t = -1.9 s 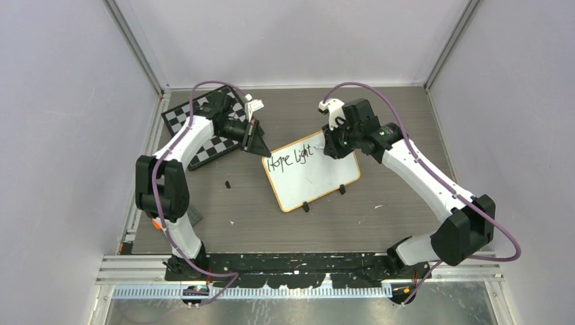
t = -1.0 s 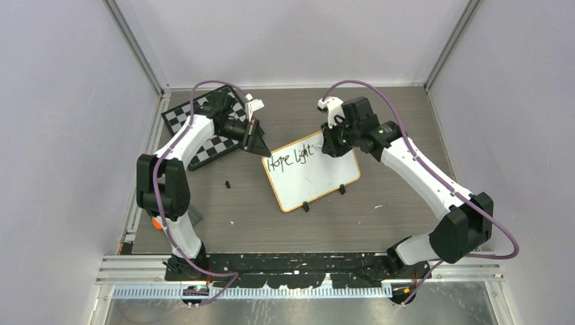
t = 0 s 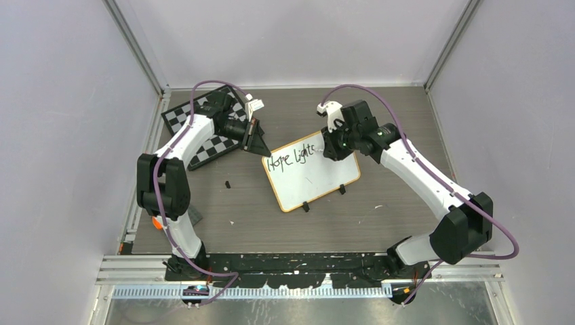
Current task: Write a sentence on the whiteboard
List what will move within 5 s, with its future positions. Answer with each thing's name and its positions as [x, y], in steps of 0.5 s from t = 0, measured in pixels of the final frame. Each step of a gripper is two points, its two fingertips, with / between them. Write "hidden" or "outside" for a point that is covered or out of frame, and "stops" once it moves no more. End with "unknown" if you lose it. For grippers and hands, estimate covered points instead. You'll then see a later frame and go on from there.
white marker pen: [324, 151] [324, 155] [324, 159] [330, 154] [336, 147] [339, 145] [339, 145] [344, 145] [343, 145] [339, 146] [336, 146]
robot's left gripper: [271, 154]/[272, 155] [271, 154]/[272, 155] [271, 154]/[272, 155] [273, 153]/[274, 153] [272, 152]/[275, 154] [274, 152]/[277, 154] [284, 155]/[286, 157] stops
robot's right gripper: [326, 154]/[329, 152] [328, 157]/[331, 155] [326, 163]/[328, 161] [322, 160]/[325, 158] [338, 149]/[340, 148] [341, 149]/[344, 148] [340, 147]/[343, 146] [346, 148]/[349, 146] [344, 148]/[347, 146] [339, 149]/[341, 147] [337, 150]/[339, 148]

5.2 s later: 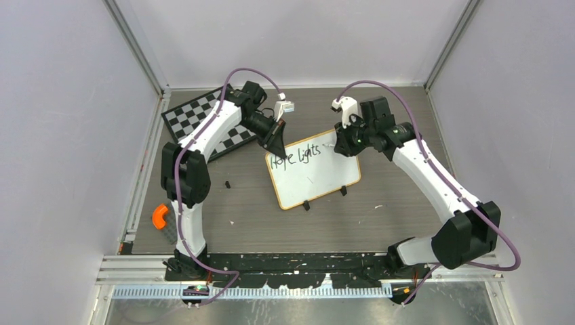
robot's right gripper: [336, 149]/[339, 147] [342, 147]/[345, 145] [339, 146]/[342, 144] [339, 144]/[342, 142] [340, 152]/[343, 150] [343, 154]/[346, 152] [344, 145]/[347, 143] [344, 141]/[347, 139] [345, 148]/[348, 146] [345, 155]/[348, 153] [345, 153]/[348, 151]

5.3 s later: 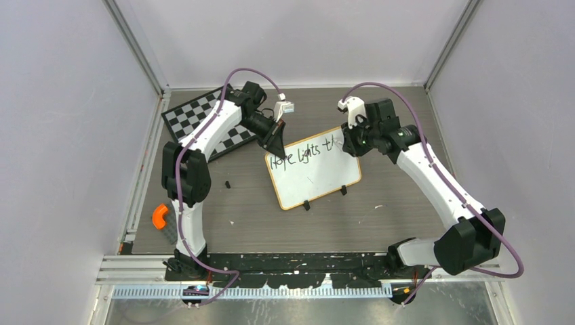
white marker pen: [344, 145] [345, 144] [347, 146] [348, 151] [350, 149] [350, 147] [351, 145] [355, 140] [352, 140] [351, 144] [354, 148]
robot's right gripper: [345, 149]/[348, 147] [346, 148]/[350, 146] [348, 150]/[351, 148] [349, 157]/[352, 155] [352, 153]/[355, 151] [351, 152]/[354, 150] [352, 151]/[355, 149] [356, 146]/[359, 144] [352, 145]/[356, 143] [351, 151]/[354, 149] [356, 155]/[359, 153]

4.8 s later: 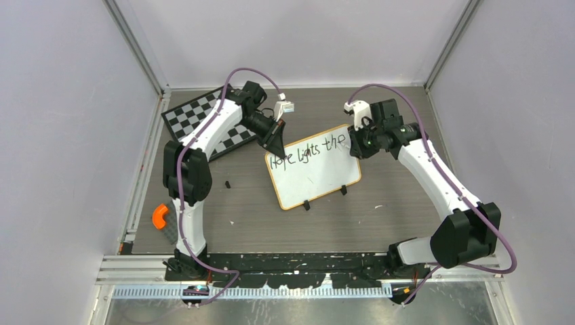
white marker pen: [351, 147] [358, 148] [350, 146] [320, 163] [305, 182] stops
robot's left gripper: [285, 157]/[286, 157] [285, 157]/[286, 157] [284, 155]/[288, 158] [267, 154]/[271, 156] [269, 160]/[273, 162] [276, 162]/[277, 163] stops
robot's right gripper: [352, 153]/[355, 152] [359, 155]/[362, 153] [349, 151]/[351, 149] [322, 167]/[324, 164] [306, 184]/[308, 181] [304, 187]/[305, 184] [303, 188]/[304, 185] [305, 188]/[307, 184] [309, 195]/[310, 192] [308, 188]/[310, 184] [309, 185]/[311, 182]

